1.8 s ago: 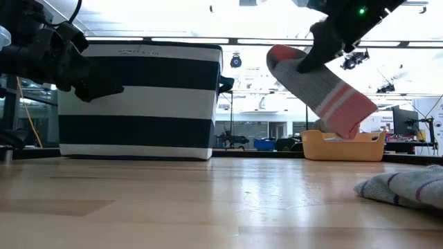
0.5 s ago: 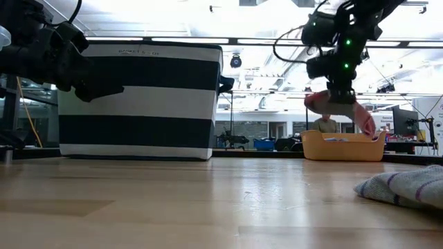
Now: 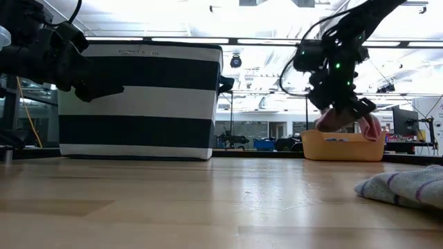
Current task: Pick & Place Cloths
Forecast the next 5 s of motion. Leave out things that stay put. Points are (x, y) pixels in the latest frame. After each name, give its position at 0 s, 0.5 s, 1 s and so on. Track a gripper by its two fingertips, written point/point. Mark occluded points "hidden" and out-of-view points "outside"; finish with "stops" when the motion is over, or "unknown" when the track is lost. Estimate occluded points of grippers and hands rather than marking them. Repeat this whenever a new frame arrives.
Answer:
gray and pink sock: (349, 122) (335, 115) (334, 120) (338, 129) (339, 133) (339, 135) (339, 137) (342, 137) stops
robot's right gripper: (339, 111)/(339, 111) (329, 97)/(329, 97) (329, 107)/(329, 107) (334, 125)/(334, 125) (344, 131)/(345, 131) (338, 149)/(338, 149) (330, 153)/(331, 152) (334, 138)/(341, 134) (337, 132)/(346, 130) (346, 125)/(347, 125) (362, 140)/(362, 140)

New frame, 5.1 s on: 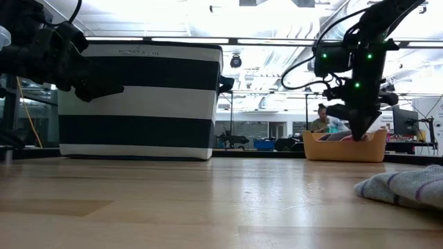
robot's right gripper: (359, 139)/(359, 139) (355, 132)/(355, 132) (352, 141)/(352, 141) (352, 148)/(352, 148) (347, 137)/(347, 137) (343, 136)/(349, 134) (331, 135)/(344, 134) (328, 131)/(341, 130) (325, 115)/(337, 115) (309, 101)/(318, 108) (324, 80)/(322, 93)

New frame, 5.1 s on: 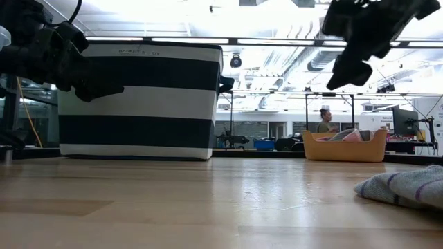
gray sock with purple stripes: (405, 187) (405, 187) (405, 187) (405, 187) (405, 187) (406, 184) (365, 158) (324, 99) (304, 72) (317, 92) (331, 110)
robot's right gripper: (333, 73)/(328, 88) (411, 57)/(366, 76) outside/(392, 120) outside/(398, 156) outside/(413, 163) outside/(441, 171) (357, 126)/(357, 126) (310, 60)/(310, 60) (316, 48)/(316, 48) (329, 80)/(329, 80) (352, 98)/(352, 98)

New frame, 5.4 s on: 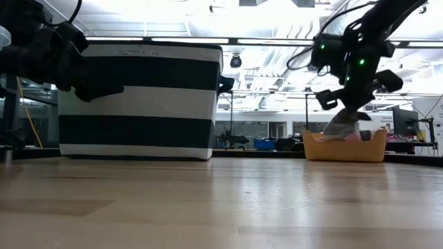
gray sock with purple stripes: (342, 125) (338, 135) (335, 141) (333, 142) (329, 141) stops
orange plastic basket: (345, 147) (345, 147) (344, 146) (341, 146) (334, 145) stops
robot's right gripper: (351, 110)/(352, 110) (342, 137)/(342, 137) (338, 145)/(339, 145) (318, 151)/(331, 148) (314, 147)/(326, 143) (314, 127)/(326, 124) (297, 103)/(304, 111) (325, 91)/(321, 105) (356, 62)/(342, 81) (366, 60)/(349, 78) (369, 50)/(350, 67)

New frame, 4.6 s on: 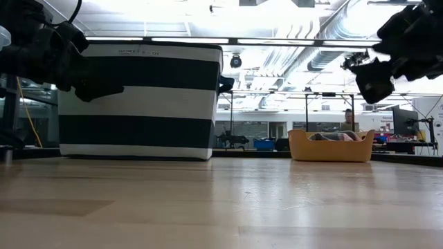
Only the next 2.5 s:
robot's right gripper: (370, 53)/(351, 73) (366, 54)/(348, 71) (350, 68)/(339, 81) (339, 70)/(333, 84) stops

